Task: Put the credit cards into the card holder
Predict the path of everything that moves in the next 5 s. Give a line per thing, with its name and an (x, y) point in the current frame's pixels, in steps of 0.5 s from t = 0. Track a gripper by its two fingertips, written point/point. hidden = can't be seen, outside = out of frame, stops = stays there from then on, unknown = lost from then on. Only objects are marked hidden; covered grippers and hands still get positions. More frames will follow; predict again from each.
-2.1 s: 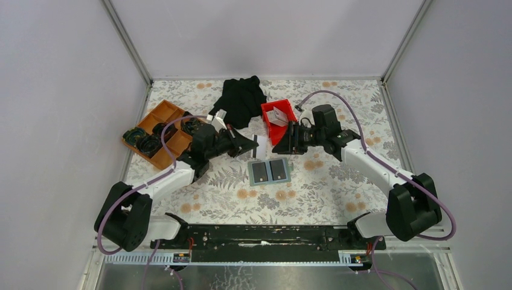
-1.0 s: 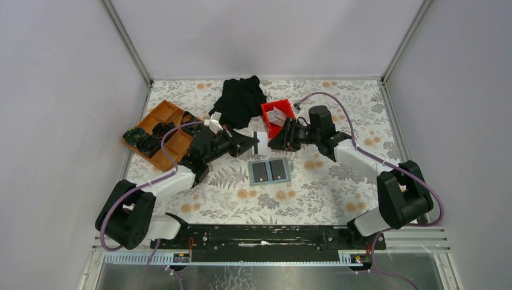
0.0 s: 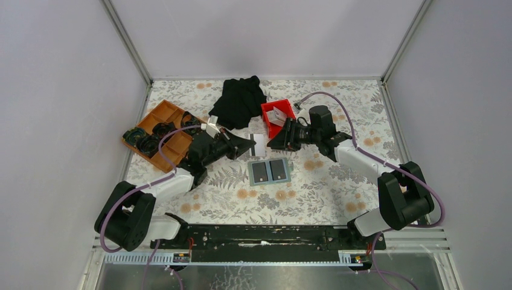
white card with black stripe: (258, 145) (259, 144) (260, 144) (261, 147) (273, 151) (287, 160) (292, 165) stops
robot's left gripper: (255, 141)/(255, 141) (256, 140)/(256, 140) (258, 140)/(258, 140) (257, 145)/(260, 139) (244, 156)/(251, 147) (241, 169)/(252, 163) (244, 175)/(253, 170) (245, 178)/(254, 174) stops
robot's right gripper: (268, 145)/(271, 146) (265, 143)/(268, 145) (264, 143)/(265, 144) (264, 144)/(264, 144) (274, 146)/(274, 146) (291, 158)/(291, 158) (293, 166)/(293, 166) stops

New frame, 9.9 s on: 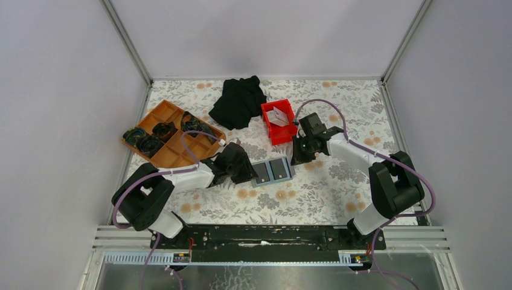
white card with black stripe: (292, 164) (290, 166) (289, 167) (287, 164) (282, 164) (277, 166) (273, 169) (274, 168) stops
robot's right gripper: (292, 164)/(292, 164) (291, 165)/(291, 165) (290, 165)/(290, 165) (289, 163)/(289, 163) (286, 160)/(286, 160) (278, 161)/(278, 161) (274, 166)/(274, 166) (274, 165)/(274, 165) (276, 163)/(276, 163) stops

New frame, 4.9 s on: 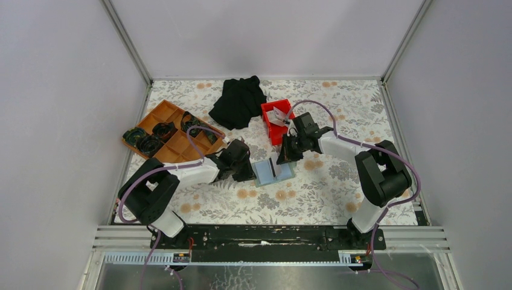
robot's right gripper: (278, 162)/(278, 162) (280, 164)/(280, 164) (281, 164)/(281, 164) (282, 164)/(282, 164) (282, 163)/(282, 163) (283, 162)/(283, 162) (284, 164)/(284, 164) (284, 167)/(284, 167) stops

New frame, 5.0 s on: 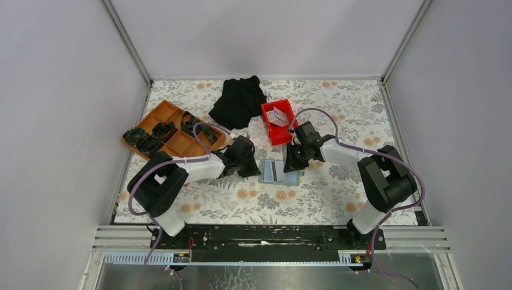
robot's left gripper: (259, 173)/(259, 173) (259, 173)/(259, 173) (259, 173)/(259, 173) (259, 174)/(260, 174) (260, 174)/(260, 174) (261, 174)/(261, 174) (260, 174)/(261, 174) (247, 176)/(258, 174) (236, 177)/(253, 173) stops
robot's right gripper: (285, 171)/(286, 171) (288, 169)/(288, 169) (286, 172)/(286, 172) (283, 173)/(283, 173) (280, 170)/(280, 170) (281, 169)/(281, 169) (280, 160)/(282, 160) (271, 120)/(279, 119) (269, 112)/(278, 111) (272, 113)/(281, 113) (271, 115)/(277, 115)

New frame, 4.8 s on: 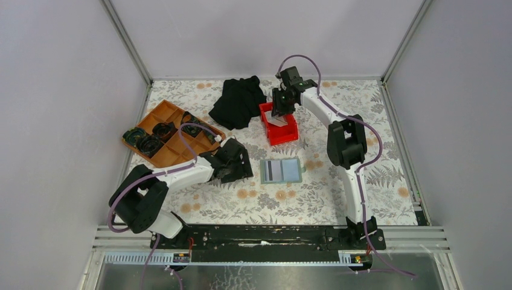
robot's left gripper: (236, 179)/(252, 175) (236, 179)/(252, 174) (238, 178)/(254, 174) (239, 178)/(254, 173) (242, 179)/(257, 173) (243, 179)/(258, 174) (243, 180)/(258, 175) (244, 181)/(259, 175) stops
robot's right gripper: (272, 115)/(278, 115) (270, 116)/(275, 116) (269, 115)/(274, 115) (268, 114)/(274, 114) (268, 114)/(274, 115) (268, 116)/(272, 117) (269, 116)/(270, 116) (268, 116)/(270, 116) (272, 115)/(273, 115) (283, 114)/(283, 114) (283, 115)/(283, 115)

